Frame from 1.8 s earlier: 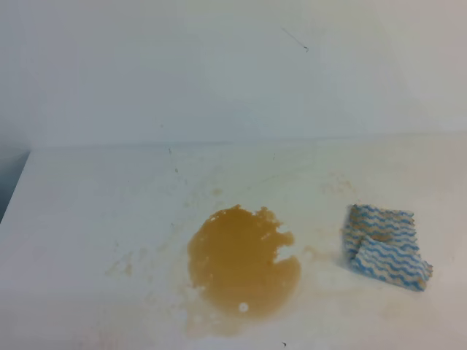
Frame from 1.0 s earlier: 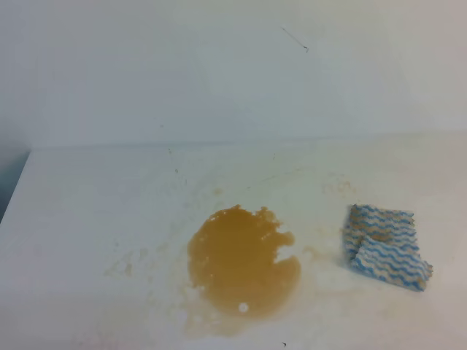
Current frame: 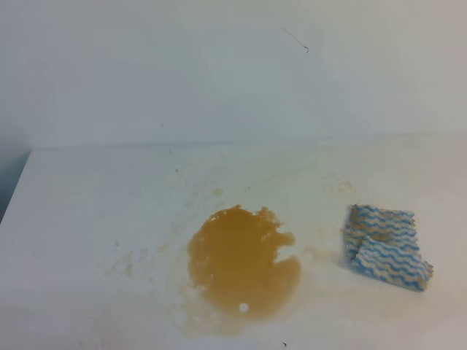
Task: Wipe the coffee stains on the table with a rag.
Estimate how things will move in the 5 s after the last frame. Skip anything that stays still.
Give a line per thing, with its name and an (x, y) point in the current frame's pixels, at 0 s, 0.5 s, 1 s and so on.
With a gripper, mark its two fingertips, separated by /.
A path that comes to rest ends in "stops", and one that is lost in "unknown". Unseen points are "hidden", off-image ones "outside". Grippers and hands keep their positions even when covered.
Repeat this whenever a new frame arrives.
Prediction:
blue and white wavy-striped rag: (386, 247) (386, 247) (386, 247) (386, 247) (386, 247) (370, 254) (333, 267) (262, 283) (233, 282) (226, 271) (218, 260)
robot's right gripper: outside outside outside outside (351, 241)/(396, 221) (347, 259)/(361, 252) (288, 269)/(290, 268) (208, 283)/(210, 282) (177, 270)/(179, 269) (156, 258)/(158, 256) (182, 253)/(183, 252)

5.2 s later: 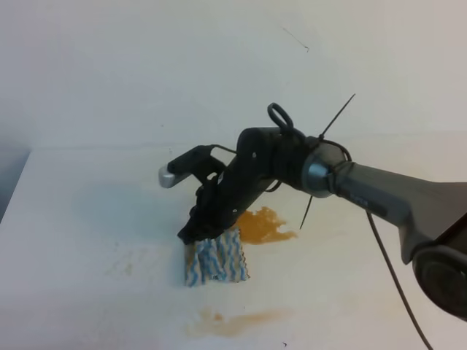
blue and white wavy-striped rag: (215, 256) (240, 231) (253, 190) (323, 192) (267, 218) (255, 208) (263, 273) (126, 343) (232, 251) (304, 219) (325, 277)
robot's right gripper: (202, 233)/(203, 232) (234, 197)/(236, 196) (260, 140)/(261, 139) (296, 167)/(297, 166) (238, 220)/(239, 219) (241, 187)/(242, 185) (230, 244)/(231, 243) (137, 298)/(138, 296) (197, 158)/(198, 156) (316, 179)/(318, 177) (329, 212)/(352, 188)

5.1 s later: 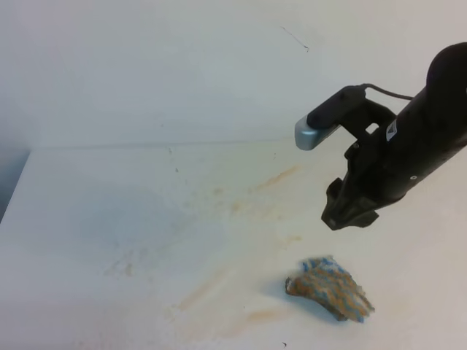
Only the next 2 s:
robot's right gripper: (335, 204)/(358, 180) outside outside outside outside

